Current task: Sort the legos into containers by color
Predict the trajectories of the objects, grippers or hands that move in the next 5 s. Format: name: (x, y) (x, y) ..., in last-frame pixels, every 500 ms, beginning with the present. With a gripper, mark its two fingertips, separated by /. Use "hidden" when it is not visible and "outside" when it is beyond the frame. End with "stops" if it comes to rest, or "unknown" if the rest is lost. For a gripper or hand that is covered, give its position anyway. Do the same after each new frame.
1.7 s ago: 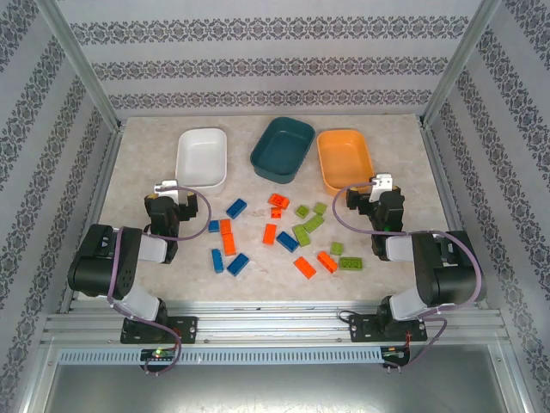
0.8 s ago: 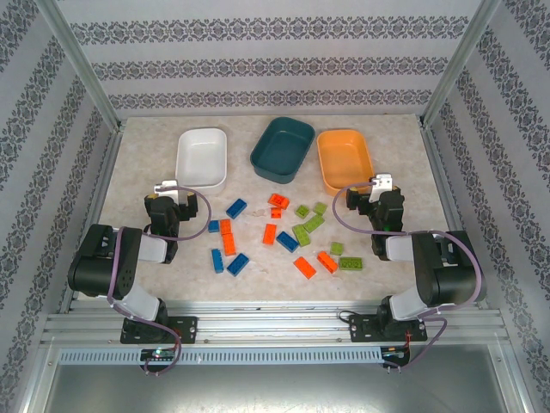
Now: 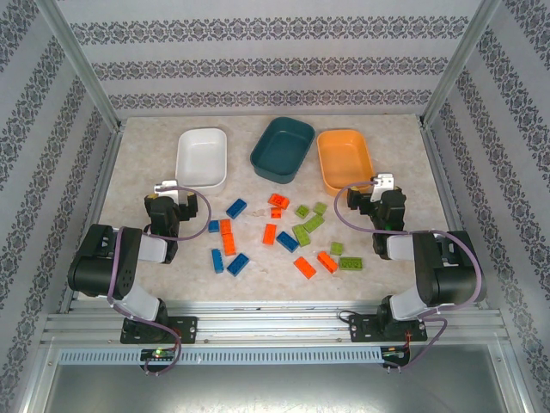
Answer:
long orange brick: (327, 262) (327, 262) (327, 262) (327, 262) (327, 262) (327, 263) (326, 264) (324, 257) (313, 219) (296, 170) (283, 165)
robot's left gripper: (157, 195)/(187, 193) (150, 192)/(181, 189) (143, 165)/(175, 156) (207, 196)/(233, 196) (204, 211)/(229, 213) (203, 221)/(229, 223) (203, 222)/(229, 223) (203, 222)/(229, 223) (202, 221)/(228, 223) (177, 192)/(206, 188) (169, 181)/(190, 173)
robot's right gripper: (356, 187)/(385, 187) (365, 181)/(395, 184) (369, 178)/(395, 193) (329, 230)/(349, 232) (321, 256)/(335, 255) (322, 261)/(334, 260) (322, 263)/(333, 261) (322, 262)/(328, 261) (313, 215)/(319, 215) (291, 164)/(296, 165) (278, 159)/(282, 160)

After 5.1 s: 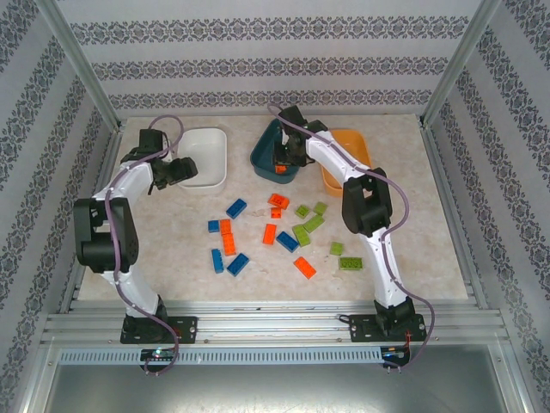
white tub: (202, 160) (215, 156) (223, 153) (225, 153) (228, 153) (229, 153) (229, 154) (229, 155) (233, 159) (236, 163) (236, 163)
dark teal tub: (283, 150) (285, 167) stops
long orange brick: (281, 163) (290, 185) (293, 185) stops
long orange brick: (304, 268) (304, 268) (304, 268) (304, 268) (304, 268) (304, 268) (305, 268) (305, 264) (305, 243) (304, 222) (292, 187)
robot's left gripper: (172, 180)/(191, 172) (190, 174)/(209, 168) (204, 174)/(216, 171) (215, 179)/(220, 179) (207, 187)/(222, 186) (203, 180)/(223, 170) (205, 176)/(220, 167) (208, 183)/(217, 178) (209, 183)/(219, 180) (214, 188)/(220, 187) (208, 188)/(225, 185)
robot's right gripper: (278, 163)/(282, 163) (285, 190)/(290, 190) (277, 175)/(293, 175) (287, 179)/(305, 180) (292, 224)/(314, 221) (302, 267)/(320, 259) (295, 270)/(311, 263) (300, 269)/(307, 265) (297, 260)/(304, 257) (299, 219)/(305, 219) (291, 178)/(297, 180)

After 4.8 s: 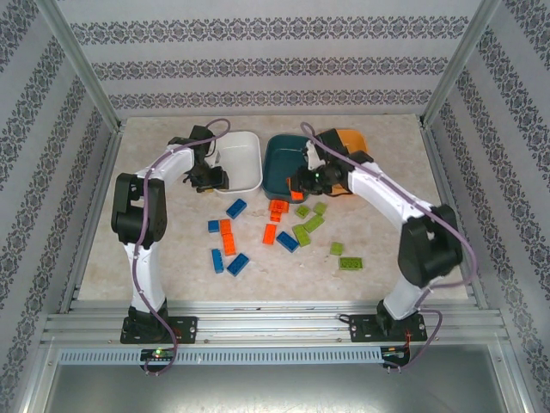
long orange brick: (296, 189) (283, 181) (274, 176) stops
long blue brick: (217, 261) (217, 261) (217, 261) (217, 261) (217, 261) (220, 245) (226, 210) (231, 176) (234, 168) (233, 176) (233, 178)
robot's left gripper: (212, 191)/(223, 189) (199, 177)/(219, 174) (200, 211)/(220, 207) (203, 253)/(218, 252) (208, 255)/(223, 252) (214, 257)/(220, 256) (216, 244)/(222, 243) (220, 173)/(225, 171) (232, 165)/(237, 163) (228, 173)/(239, 171) (219, 168)/(237, 164)
robot's right gripper: (293, 188)/(299, 188) (285, 171)/(296, 173) (291, 175)/(305, 177) (296, 229)/(311, 228) (302, 245)/(317, 243) (301, 244)/(317, 243) (299, 244)/(317, 243) (294, 245)/(313, 245) (300, 245)/(319, 245) (301, 250)/(321, 249) (286, 241)/(305, 238)

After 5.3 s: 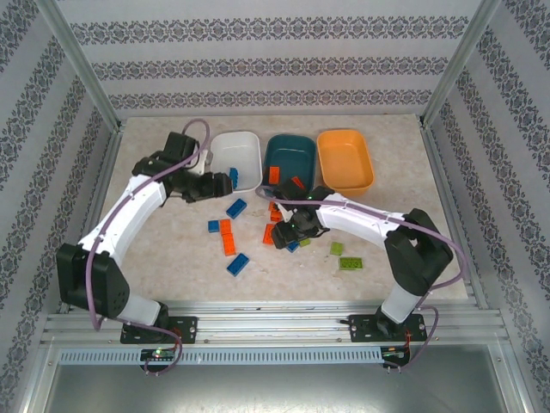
long blue brick: (287, 242) (287, 242) (287, 240) (287, 238) hidden (245, 178) (239, 175) stops
robot's left gripper: (209, 194)/(229, 190) (196, 216)/(216, 212) (193, 226)/(213, 222) (194, 225)/(214, 221) (193, 225)/(214, 221) (192, 226)/(214, 222) (193, 229)/(215, 224) (193, 229)/(216, 224) (177, 220)/(206, 217) (157, 213)/(189, 209) (156, 213)/(189, 209)
robot's right gripper: (280, 242)/(297, 236) (282, 249)/(295, 240) (282, 246)/(294, 238) (284, 242)/(290, 237) (278, 233)/(283, 230) (248, 183)/(254, 183) (234, 173)/(242, 174) (235, 174)/(246, 176) (237, 212)/(253, 210) (222, 238)/(240, 231) (221, 244)/(239, 235)

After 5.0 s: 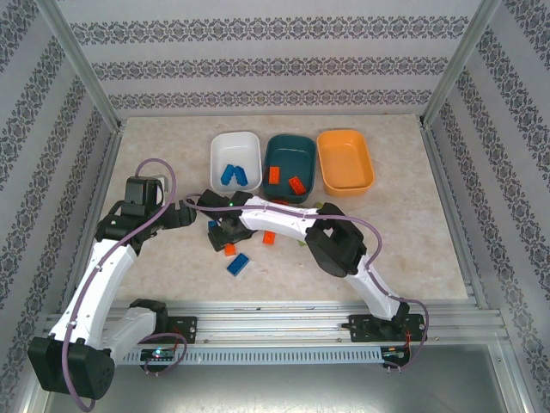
long orange brick: (229, 244) (232, 244) (242, 232) (265, 201) (287, 169) (285, 177) (283, 182) stops
robot's left gripper: (156, 213)/(189, 209) (156, 214)/(188, 210) (157, 214)/(189, 210) (165, 214)/(196, 210) (182, 216)/(209, 213) (196, 224)/(221, 221) (197, 224)/(222, 221) (196, 223)/(221, 221) (190, 218)/(216, 217) stops
robot's right gripper: (221, 244)/(239, 235) (227, 244)/(236, 240) (237, 231)/(246, 228) (267, 176)/(276, 176) (282, 167)/(291, 168) (281, 173)/(291, 174) (280, 173)/(292, 174) (272, 191)/(288, 191) (263, 229)/(287, 229) (264, 230)/(283, 230) (268, 230)/(278, 230)

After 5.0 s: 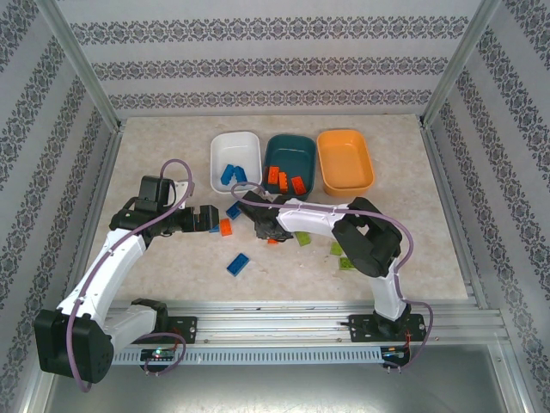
long orange brick: (272, 234) (270, 222) (269, 209) (280, 193) (290, 178) stops
orange brick: (225, 227) (225, 227) (225, 227) hidden hidden hidden (225, 227) (225, 229) (225, 226) (233, 195) (261, 166)
robot's left gripper: (190, 218)/(216, 217) (190, 218)/(216, 217) (194, 220)/(220, 219) (210, 231)/(235, 228) (215, 234)/(238, 230) (217, 237)/(238, 234) (219, 228)/(237, 226) (222, 227)/(233, 226) (221, 227)/(231, 226) (225, 188)/(235, 187) (256, 160)/(265, 158)
robot's right gripper: (268, 230)/(278, 230) (268, 229)/(277, 230) (262, 194)/(272, 194) (287, 161)/(297, 162) (287, 169)/(296, 171) (286, 170)/(298, 172) (290, 174)/(304, 177) (295, 183)/(310, 186) (299, 199)/(315, 202) (301, 217)/(318, 220) (310, 236)/(327, 239)

